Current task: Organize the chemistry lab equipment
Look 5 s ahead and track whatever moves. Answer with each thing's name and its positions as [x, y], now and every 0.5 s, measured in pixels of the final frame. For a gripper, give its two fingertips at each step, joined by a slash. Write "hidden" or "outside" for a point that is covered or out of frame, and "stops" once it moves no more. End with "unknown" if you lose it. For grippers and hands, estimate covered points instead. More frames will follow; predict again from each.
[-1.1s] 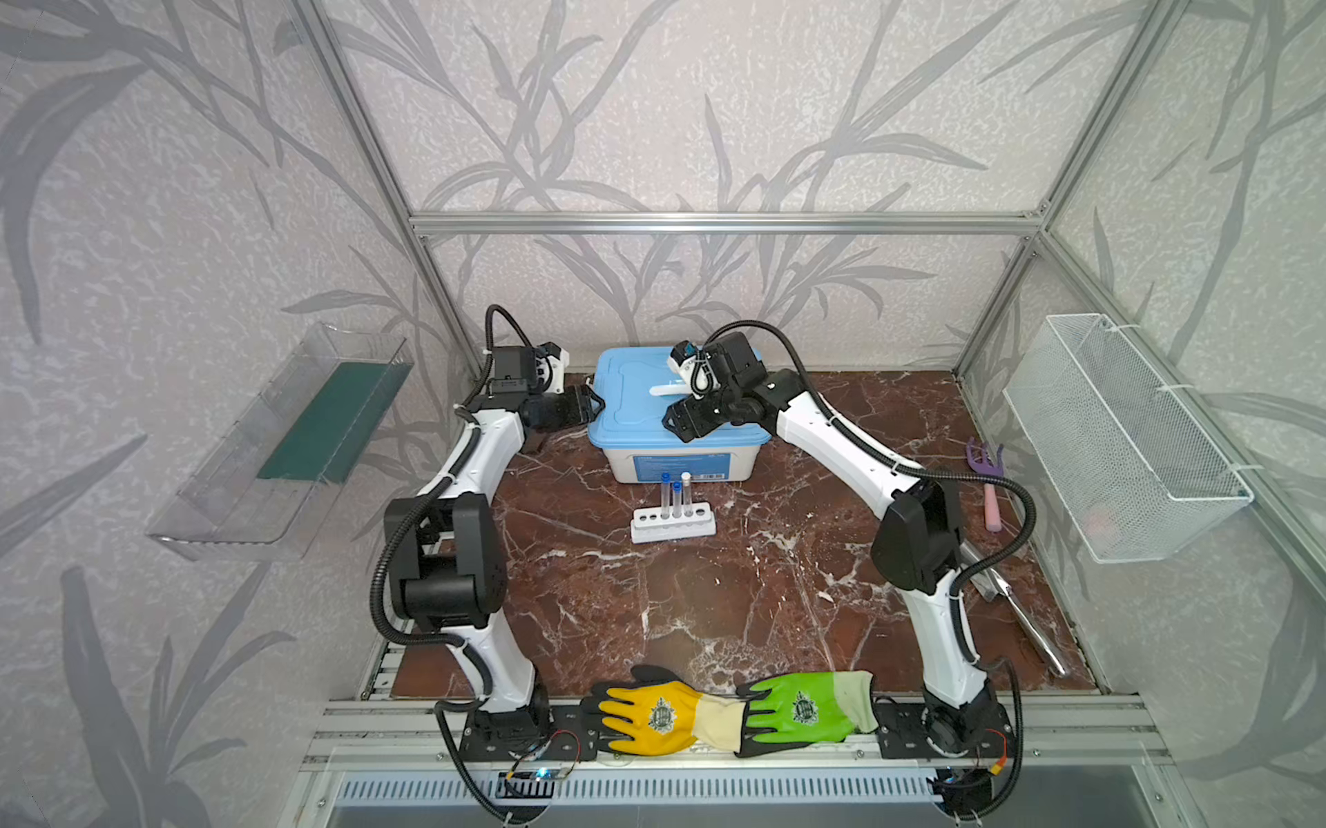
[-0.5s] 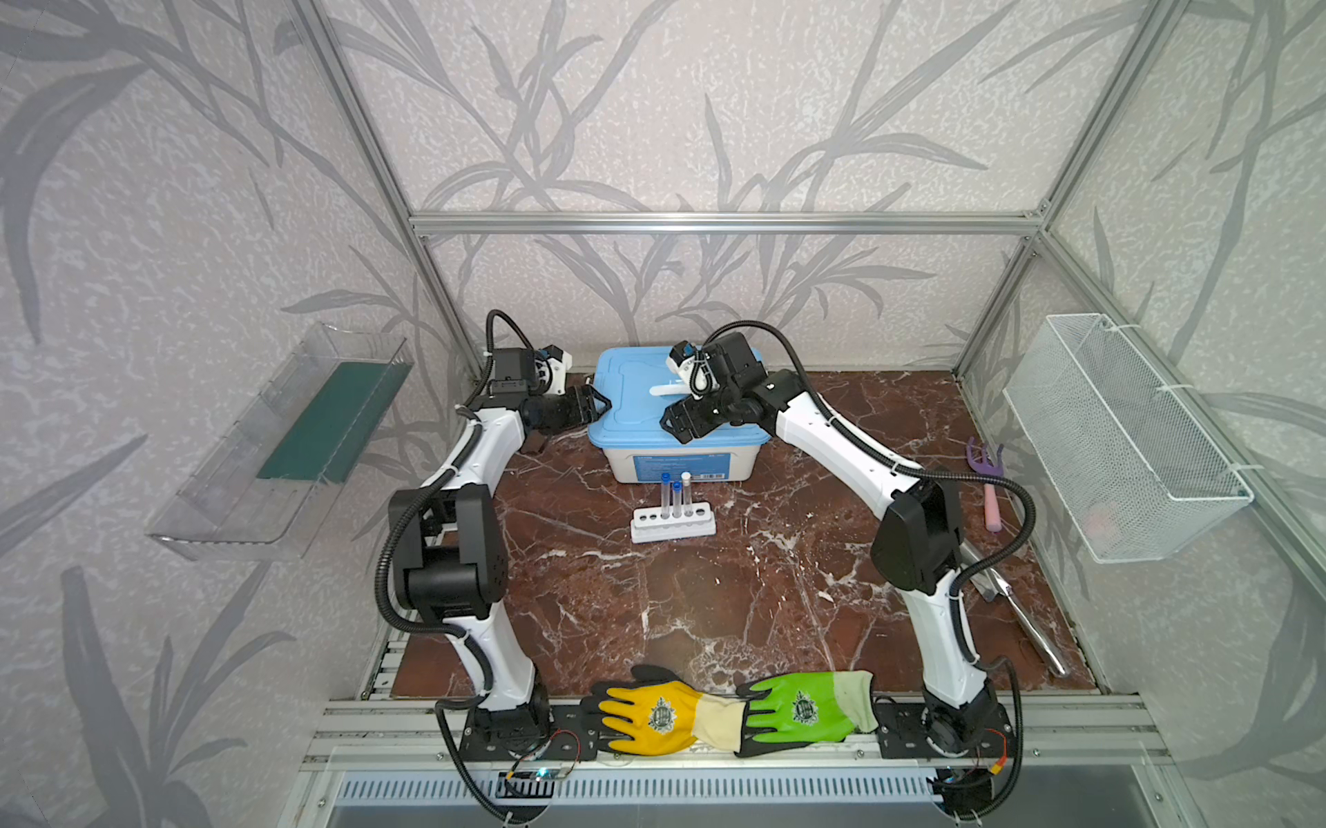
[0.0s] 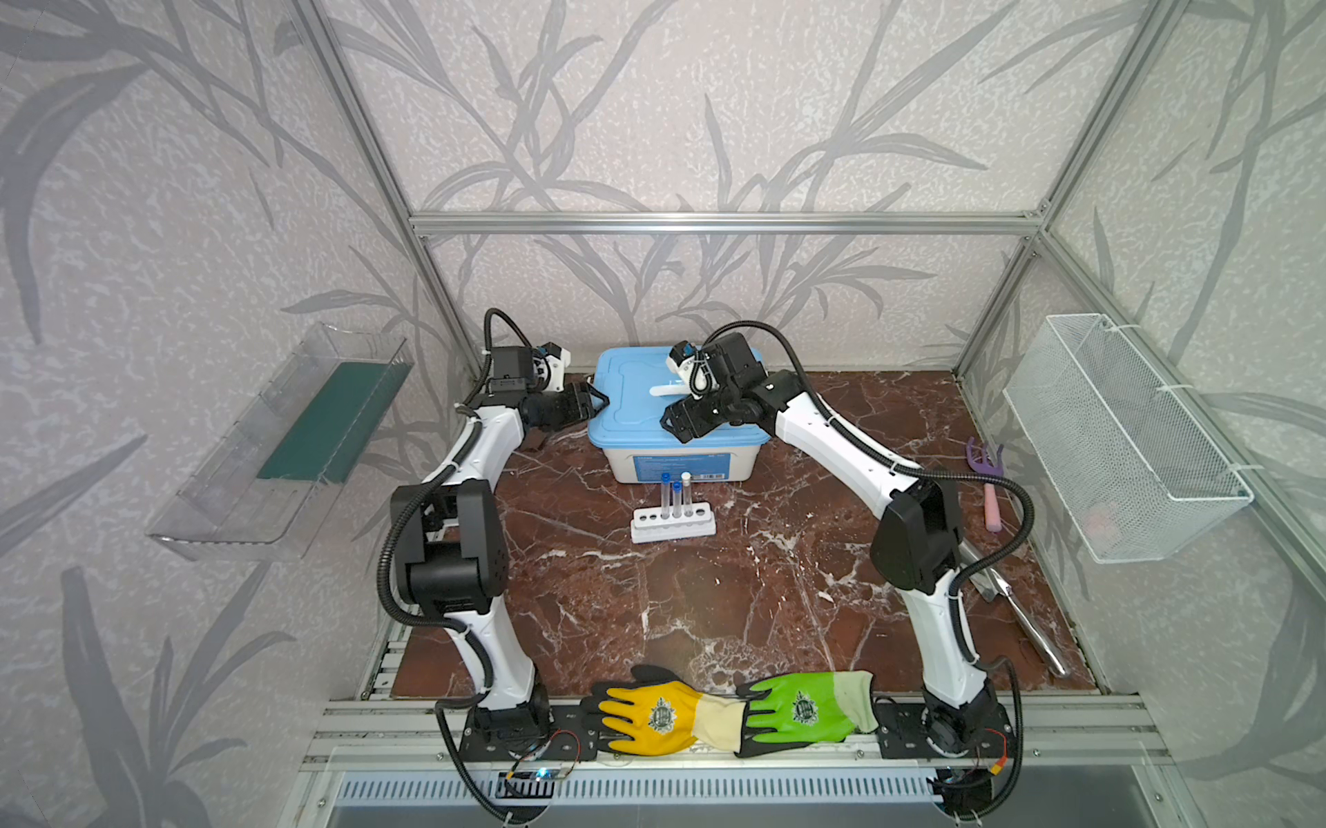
robot's left gripper: [588, 408]/[608, 401] [589, 405]/[605, 399] [590, 402]/[601, 398] [591, 401]/[602, 398] [591, 399]/[603, 397] [588, 399]/[612, 395] [560, 365]/[590, 365] [511, 416]/[555, 409] [492, 487]/[545, 471] [499, 499]/[550, 484] [511, 487]/[562, 476]
robot's right gripper: [661, 424]/[693, 405] [660, 422]/[691, 405] [660, 422]/[690, 404] [659, 421]/[689, 404] [660, 419]/[689, 402] [662, 416]/[692, 399] [677, 412]/[712, 394] [731, 419]/[776, 393] [853, 458]/[909, 456] [884, 497]/[940, 504] [880, 484]/[933, 491]

